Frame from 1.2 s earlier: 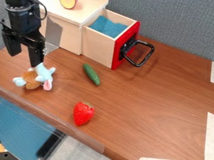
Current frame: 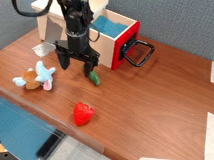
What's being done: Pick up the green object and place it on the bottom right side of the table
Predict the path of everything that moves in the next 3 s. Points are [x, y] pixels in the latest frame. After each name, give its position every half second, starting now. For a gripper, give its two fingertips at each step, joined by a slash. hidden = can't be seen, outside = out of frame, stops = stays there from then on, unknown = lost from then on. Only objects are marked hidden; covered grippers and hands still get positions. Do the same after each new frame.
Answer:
green toy cucumber: [92, 74] [91, 74] [91, 74] [91, 74] [102, 84] [116, 98] [124, 106]
black robot gripper: [65, 69]/[87, 76] [71, 72]/[90, 78] [77, 76]/[92, 80] [83, 79]/[95, 81] [95, 90]/[106, 93] [109, 103]/[119, 107] [117, 111]/[127, 115]

